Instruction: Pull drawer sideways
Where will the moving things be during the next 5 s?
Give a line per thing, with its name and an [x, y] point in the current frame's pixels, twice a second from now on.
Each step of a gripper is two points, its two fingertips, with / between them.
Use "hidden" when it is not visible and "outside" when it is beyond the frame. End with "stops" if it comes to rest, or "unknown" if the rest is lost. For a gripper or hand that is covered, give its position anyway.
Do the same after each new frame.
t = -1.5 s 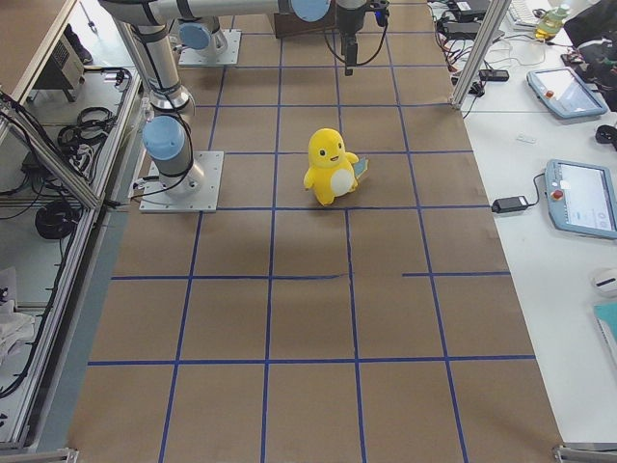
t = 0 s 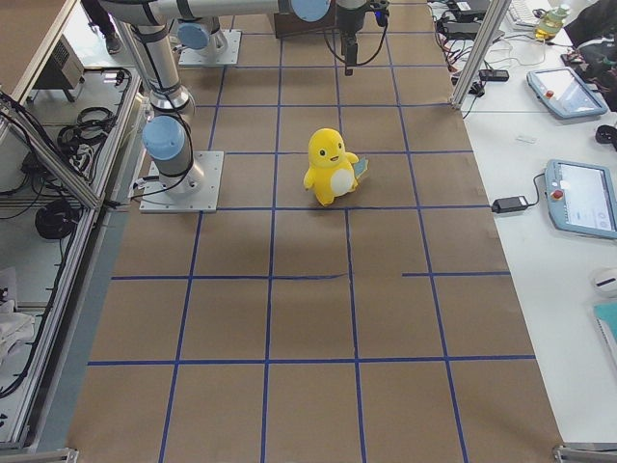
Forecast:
robot's left gripper: outside outside/[328, 13] outside/[323, 12] outside/[323, 7] outside/[324, 5] outside/[323, 4] outside/[319, 7] stops

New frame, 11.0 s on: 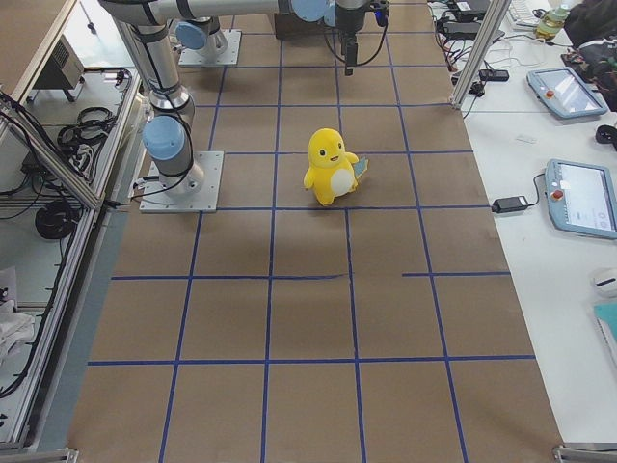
robot's left gripper: [320, 2]/[319, 8] [322, 4]/[321, 9] [322, 6]/[321, 11] [322, 7]/[321, 13] [324, 8]/[323, 14] [324, 9]/[323, 15] [324, 10]/[323, 16] [324, 10]/[323, 17] [325, 8]/[322, 20] [326, 12]/[324, 32] [326, 18]/[324, 36]

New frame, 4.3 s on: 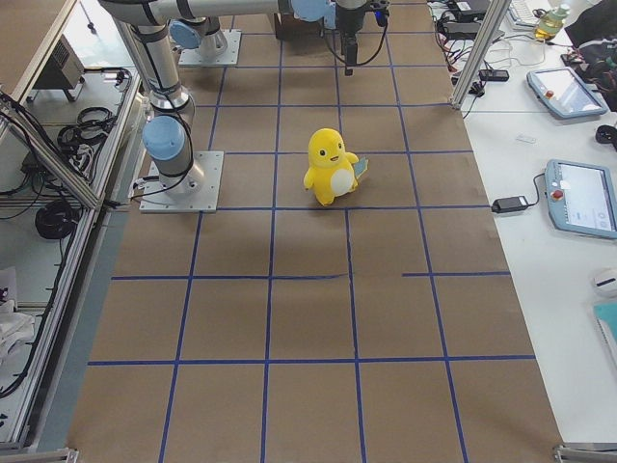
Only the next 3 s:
robot's left gripper: [325, 10]/[322, 26] [326, 18]/[325, 38] [323, 13]/[321, 29] outside/[317, 2] outside outside outside

